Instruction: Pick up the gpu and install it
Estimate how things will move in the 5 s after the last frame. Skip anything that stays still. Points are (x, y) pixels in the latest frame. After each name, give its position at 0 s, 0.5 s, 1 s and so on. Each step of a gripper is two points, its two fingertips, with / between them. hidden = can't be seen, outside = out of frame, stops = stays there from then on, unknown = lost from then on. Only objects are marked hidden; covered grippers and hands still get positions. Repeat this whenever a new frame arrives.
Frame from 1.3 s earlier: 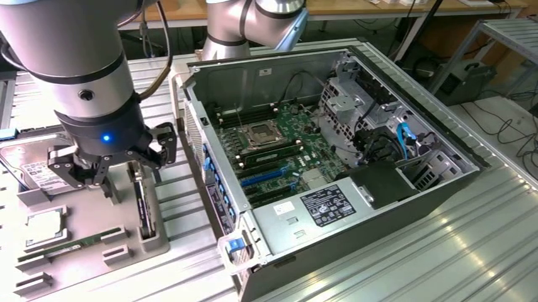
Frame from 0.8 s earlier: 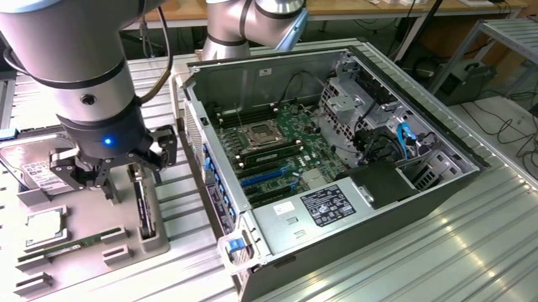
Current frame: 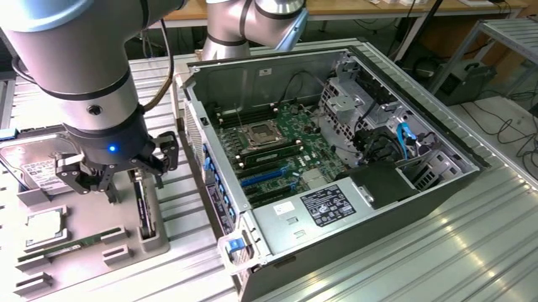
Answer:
gripper: (159, 184)/(116, 197) (159, 186)/(117, 199) (159, 187)/(118, 199) (159, 187)/(119, 199) (159, 187)/(119, 199) (160, 188)/(120, 199) (160, 190)/(121, 202) (161, 193)/(122, 204) (161, 195)/(123, 206) (157, 197)/(128, 206) (156, 199)/(130, 206)

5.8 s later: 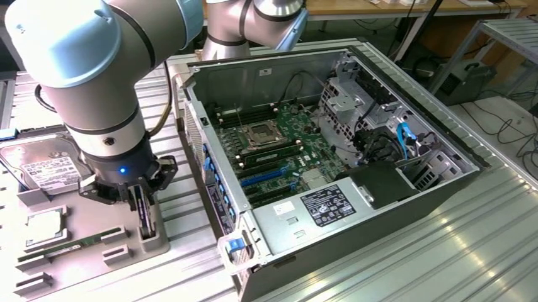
graphics card: (143, 205) (143, 205) (143, 205) (143, 204) (143, 204) (142, 202) (142, 200) (141, 199) (140, 197) stops
gripper: (153, 200)/(134, 206) (149, 202)/(138, 205) (149, 202)/(138, 205) (149, 202)/(138, 205) (149, 201)/(138, 204) (148, 199)/(137, 202) (148, 197)/(136, 200) (147, 196)/(136, 199) (146, 194)/(135, 197) stops

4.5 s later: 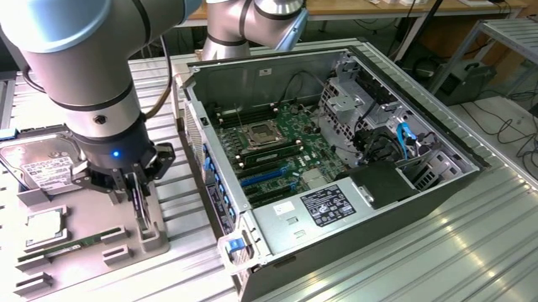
graphics card: (140, 195) (139, 194) (138, 192) (138, 191) (137, 190) (137, 190) (137, 190) (134, 182) (129, 170) (124, 159) (121, 152)
gripper: (146, 192)/(134, 196) (145, 191)/(134, 194) (145, 189)/(133, 193) (144, 188)/(132, 191) (144, 186)/(132, 190) (144, 186)/(132, 190) (144, 186)/(132, 190) (141, 179)/(129, 183) (138, 170)/(125, 173) (133, 155)/(119, 159) (130, 148)/(116, 151)

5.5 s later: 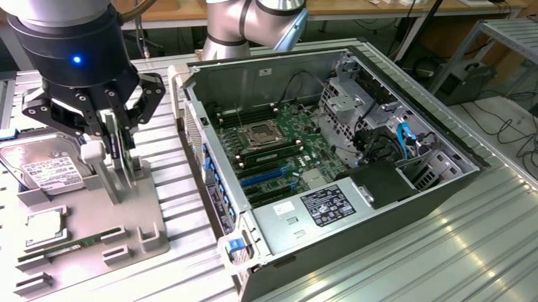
graphics card: (119, 147) (119, 144) (118, 142) (117, 140) (117, 138) (116, 136) (115, 134) stops
gripper: (129, 145)/(115, 148) (129, 143)/(114, 146) (128, 140)/(113, 144) (127, 139)/(112, 142) (127, 137)/(111, 141) (126, 134)/(110, 137) (125, 132)/(109, 135) stops

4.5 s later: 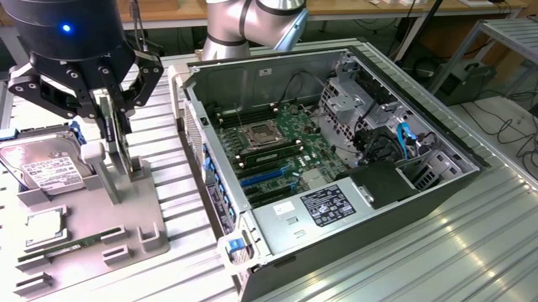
graphics card: (115, 132) (115, 131) (115, 130) (114, 128) (114, 125) (113, 123) (111, 120) (110, 118) (109, 115) (108, 112) (106, 107)
gripper: (125, 130)/(110, 133) (125, 129)/(110, 132) (125, 127)/(109, 131) (125, 127)/(109, 130) (124, 124)/(108, 127) (123, 121)/(106, 124) (122, 117)/(105, 121) (121, 115)/(105, 119) (121, 114)/(104, 117) (120, 110)/(103, 113) (117, 104)/(100, 107)

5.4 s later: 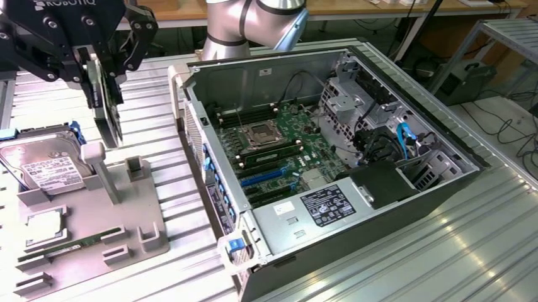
graphics card: (105, 102) (104, 102) (104, 102) (107, 101) (112, 99) (118, 98) (124, 97) (130, 96) (136, 95) (142, 93) (149, 92)
gripper: (116, 100)/(98, 103) (116, 99)/(98, 102) (116, 99)/(98, 102) (116, 99)/(98, 102) (121, 98)/(103, 101) (127, 97)/(110, 100) (133, 96)/(116, 99) (138, 95)/(121, 98) (145, 94)/(129, 97) (150, 93)/(134, 96) (156, 93)/(140, 95)

